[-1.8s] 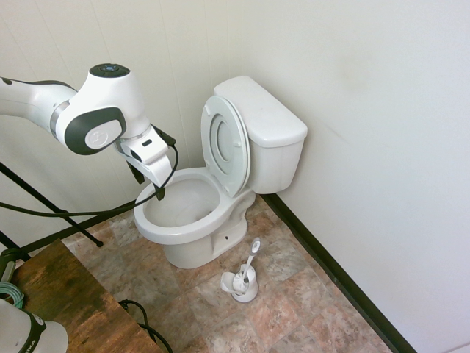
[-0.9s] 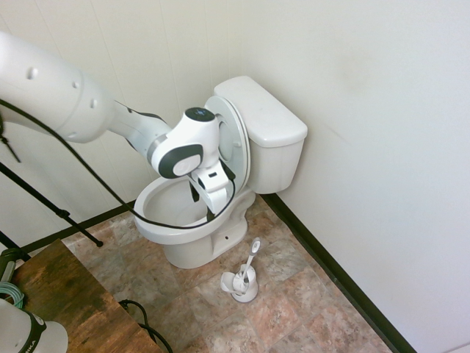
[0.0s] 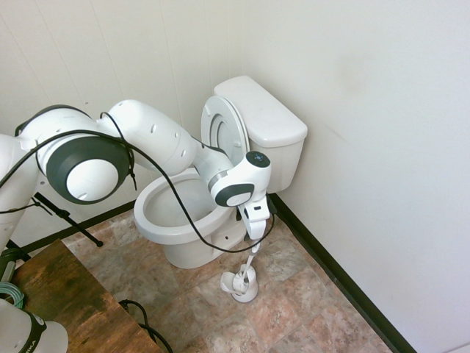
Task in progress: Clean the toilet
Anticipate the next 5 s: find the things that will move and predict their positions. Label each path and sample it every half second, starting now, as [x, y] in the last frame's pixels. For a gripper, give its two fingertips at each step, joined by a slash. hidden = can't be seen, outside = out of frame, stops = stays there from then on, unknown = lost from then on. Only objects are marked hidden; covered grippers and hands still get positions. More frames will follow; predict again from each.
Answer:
white toilet brush: [247, 267] [247, 267] [247, 267] [247, 267] [247, 267] [247, 266] [246, 267] [242, 268] [238, 265] [233, 257] [218, 225]
robot gripper: [239, 220]/[248, 240] [246, 228]/[253, 248] [249, 235]/[253, 254] [250, 238]/[254, 254] [252, 241]/[254, 254] [254, 245]/[255, 251] [252, 247]/[253, 253] [244, 249]/[246, 255] [237, 246]/[239, 252] [226, 236]/[228, 242] [207, 201]/[210, 206]

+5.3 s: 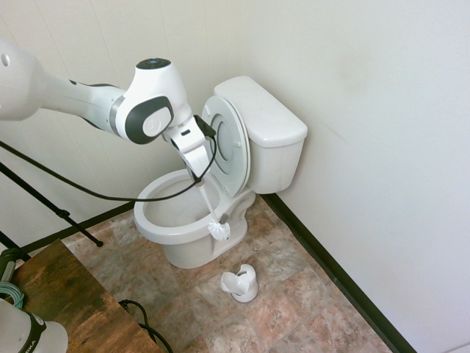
white toilet brush: [208, 203] [189, 182] [185, 176] [195, 182] [194, 180] [188, 184] [189, 192] [191, 201] [198, 200] [201, 195] [198, 188]
robot gripper: [195, 177]/[198, 182] [176, 154]/[180, 158] [174, 153]/[177, 157] [184, 160]/[187, 164] [183, 160]/[186, 163] [178, 165]/[181, 168] [178, 177]/[181, 180] [179, 189]/[182, 192] [191, 189]/[194, 193] [196, 180]/[199, 184] [194, 169]/[197, 173]

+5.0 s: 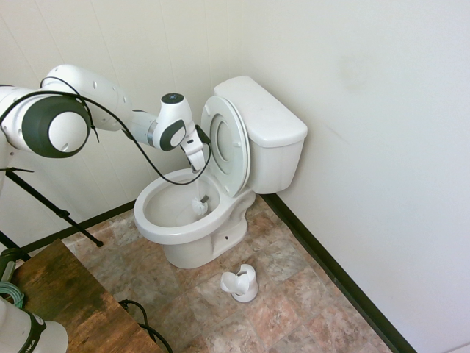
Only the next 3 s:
white toilet brush: [198, 188] [196, 178] [207, 196] [221, 221] [235, 245] [239, 254] [242, 260]
robot gripper: [194, 169]/[197, 173] [191, 154]/[194, 158] [204, 171]/[206, 176] [220, 196]/[223, 202] [237, 222]/[239, 227] [244, 231]/[246, 237] [250, 237]/[252, 243]

